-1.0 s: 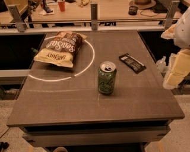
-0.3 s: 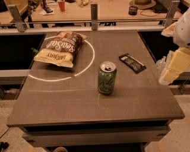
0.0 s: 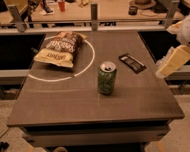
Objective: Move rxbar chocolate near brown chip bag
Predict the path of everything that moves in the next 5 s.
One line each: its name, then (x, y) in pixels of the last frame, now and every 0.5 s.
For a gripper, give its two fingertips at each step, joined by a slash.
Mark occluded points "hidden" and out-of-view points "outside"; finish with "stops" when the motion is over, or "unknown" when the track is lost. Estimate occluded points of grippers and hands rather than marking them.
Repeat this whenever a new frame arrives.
robot gripper with yellow fingers: (159, 75)/(168, 30) (150, 68)/(169, 33) (141, 63)/(165, 39) (134, 65)/(156, 44) (130, 70)/(148, 47) (129, 72)/(147, 49) (126, 75)/(143, 53) (124, 74)/(140, 55) (123, 74)/(137, 55) (123, 71)/(134, 57) (125, 66)/(129, 60)

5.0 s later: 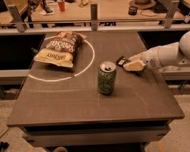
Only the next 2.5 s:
dark chocolate rxbar: (131, 66) (128, 65) (121, 62) (112, 56) (104, 51) (95, 51)
robot gripper with yellow fingers: (125, 66)/(129, 60) (123, 66)/(127, 59) (117, 63)/(121, 55) (107, 57)/(110, 49) (99, 53)/(103, 45) (89, 52)/(94, 44)

